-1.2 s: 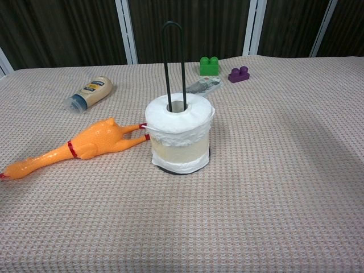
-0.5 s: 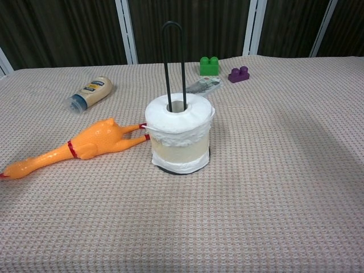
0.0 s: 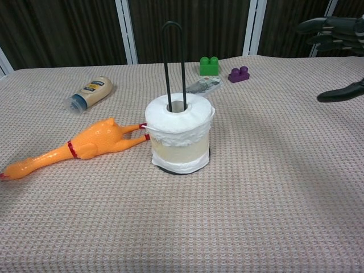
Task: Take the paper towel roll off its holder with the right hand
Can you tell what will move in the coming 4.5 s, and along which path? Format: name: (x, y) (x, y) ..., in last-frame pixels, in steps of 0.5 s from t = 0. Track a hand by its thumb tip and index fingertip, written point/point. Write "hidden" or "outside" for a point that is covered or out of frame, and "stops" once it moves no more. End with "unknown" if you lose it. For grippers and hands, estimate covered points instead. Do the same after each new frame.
white paper towel roll: (180, 133) (180, 133) (180, 133) (180, 133) (178, 124) (172, 75) (181, 1) (250, 14) (300, 92) (303, 127)
right robot hand: (318, 98)/(296, 28) (234, 111)/(218, 53) (198, 134)/(188, 80) (188, 140)/(182, 89) (184, 127)/(181, 83) (179, 96)/(178, 46) outside outside (309, 92)/(302, 41) (340, 105)/(332, 35)

